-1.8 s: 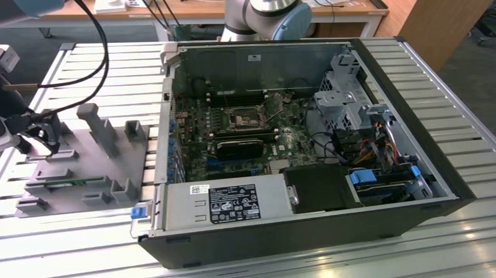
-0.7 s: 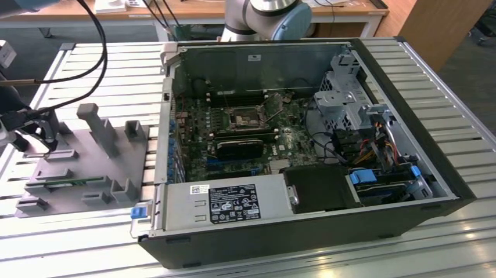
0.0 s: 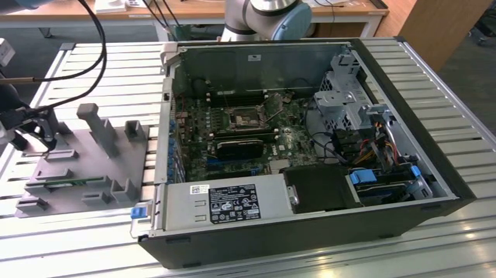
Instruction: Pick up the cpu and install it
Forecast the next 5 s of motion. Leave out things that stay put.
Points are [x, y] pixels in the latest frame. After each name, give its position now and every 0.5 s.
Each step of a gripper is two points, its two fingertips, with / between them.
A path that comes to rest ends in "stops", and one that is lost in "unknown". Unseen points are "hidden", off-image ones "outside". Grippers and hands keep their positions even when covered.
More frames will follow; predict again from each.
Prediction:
square silver CPU: [36, 145] [35, 145] [34, 144] [33, 143] [33, 142] [32, 142] [32, 141] [31, 141] [30, 140] stops
gripper: [58, 158]/[33, 159] [57, 157]/[32, 158] [56, 156]/[31, 157] [56, 156]/[31, 157] [55, 155]/[30, 156] [55, 155]/[30, 156] [54, 154]/[29, 155] [53, 153]/[28, 154] stops

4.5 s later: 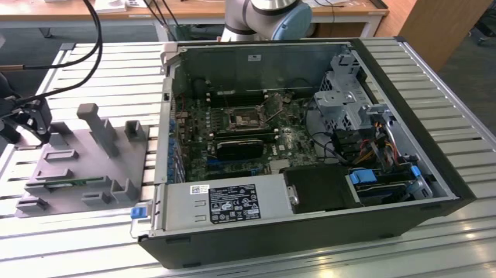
square silver CPU: [29, 139] [28, 138] [27, 137] [26, 136] [24, 134] [22, 132] [19, 129] [15, 126] [12, 122] [7, 117] [5, 115]
gripper: [52, 151]/[26, 152] [51, 151]/[25, 152] [50, 150]/[24, 151] [48, 148]/[22, 149] [47, 146]/[21, 147] [45, 145]/[19, 146] [43, 142]/[16, 143] [40, 139]/[12, 140] [36, 135]/[8, 136] [33, 132]/[4, 133] [31, 130]/[2, 131]

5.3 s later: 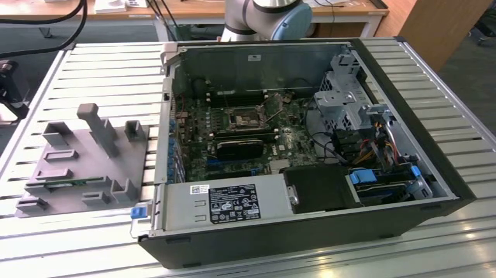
square silver CPU: [4, 114] [2, 113] [1, 112] [0, 111] [0, 109] [0, 108] [0, 107] [0, 106] [0, 105] stops
gripper: [30, 129]/[1, 130] [28, 127]/outside [27, 126]/outside [26, 125]/outside [25, 124]/outside [24, 123]/outside [23, 122]/outside [22, 121]/outside [21, 120]/outside [20, 119]/outside [17, 116]/outside

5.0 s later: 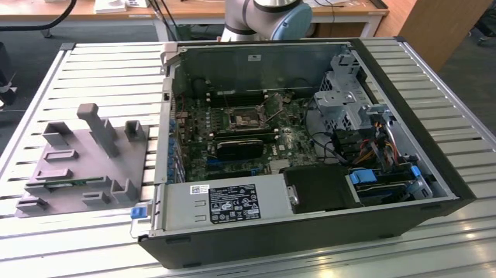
gripper: [17, 116]/outside [13, 111]/outside [9, 107]/outside [6, 104]/outside [1, 100]/outside outside outside outside outside outside [1, 78]/outside

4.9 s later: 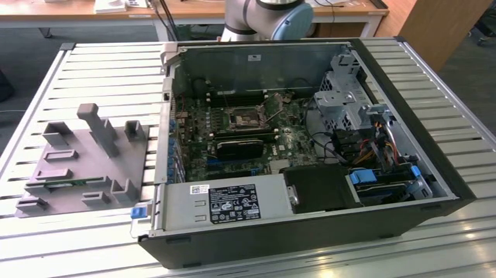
square silver CPU: hidden hidden hidden hidden hidden [13, 56] [23, 55] [32, 55] [41, 55] [50, 55] [57, 54]
gripper: outside [10, 77]/outside [19, 77]/outside [27, 76]/outside [36, 76]/[1, 76] [44, 75]/[9, 76] [52, 75]/[18, 75] [64, 74]/[30, 74] [71, 73]/[37, 73] [78, 73]/[44, 73] [85, 72]/[51, 73]

